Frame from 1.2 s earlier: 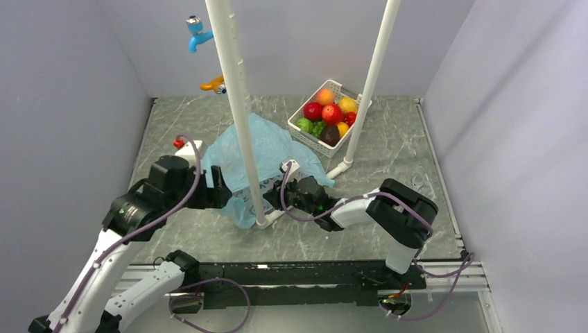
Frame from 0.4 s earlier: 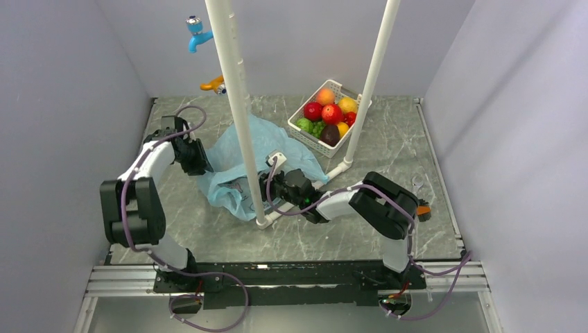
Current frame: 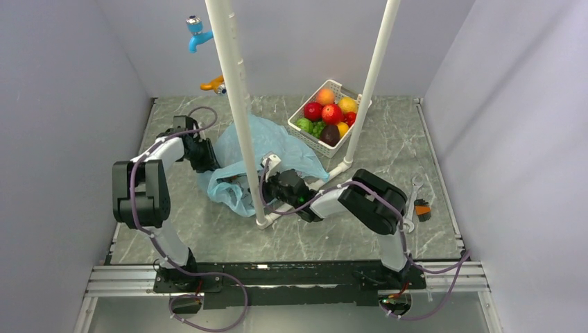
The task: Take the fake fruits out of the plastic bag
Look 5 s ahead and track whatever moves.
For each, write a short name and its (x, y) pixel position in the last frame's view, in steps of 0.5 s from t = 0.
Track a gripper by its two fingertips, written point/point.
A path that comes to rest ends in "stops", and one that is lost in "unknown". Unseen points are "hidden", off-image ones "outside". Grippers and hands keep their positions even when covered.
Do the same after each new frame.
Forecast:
light blue plastic bag: (259, 163) (263, 159) (263, 156) (263, 156) (273, 163) (282, 171) (287, 175) (287, 174) (289, 173) stops
robot's left gripper: (214, 171)/(220, 169) (226, 176)/(231, 175) (230, 178)/(233, 177) (231, 178)/(235, 177) (230, 179)/(239, 176) (229, 178)/(240, 175) (224, 178)/(240, 173) (244, 189)/(257, 186) (249, 191)/(249, 191) (254, 198)/(254, 198) (252, 197)/(252, 197)
robot's right gripper: (248, 190)/(255, 183) (240, 182)/(252, 172) (237, 180)/(253, 168) (238, 175)/(247, 168) (256, 178)/(266, 171) (263, 179)/(272, 173) (280, 189)/(289, 184) (272, 186)/(280, 183) (280, 192)/(289, 188) (285, 192)/(294, 187) (285, 195)/(297, 189)

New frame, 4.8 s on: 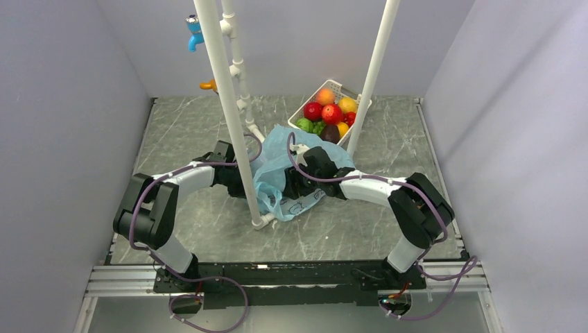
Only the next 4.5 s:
light blue plastic bag: (292, 171) (292, 170) (291, 169) (256, 162) (213, 152) (201, 152) stops
orange-brown fake fruit: hidden (286, 190) (287, 188) (287, 174) hidden hidden (316, 129) stops
robot's left gripper: (255, 198)/(255, 198) (249, 197)/(249, 197) (248, 198)/(248, 198) (220, 193)/(220, 193) (177, 199)/(188, 190) (165, 195)/(189, 178) (184, 186)/(207, 175) (156, 169)/(186, 161) (139, 163)/(173, 159) (133, 170)/(167, 165)
robot's right gripper: (286, 193)/(296, 188) (286, 195)/(295, 189) (286, 192)/(295, 188) (287, 183)/(295, 178) (295, 127)/(306, 124) (314, 112)/(325, 109) (312, 128)/(328, 123) (305, 134)/(325, 128) (334, 150)/(362, 142) (394, 165)/(423, 158)

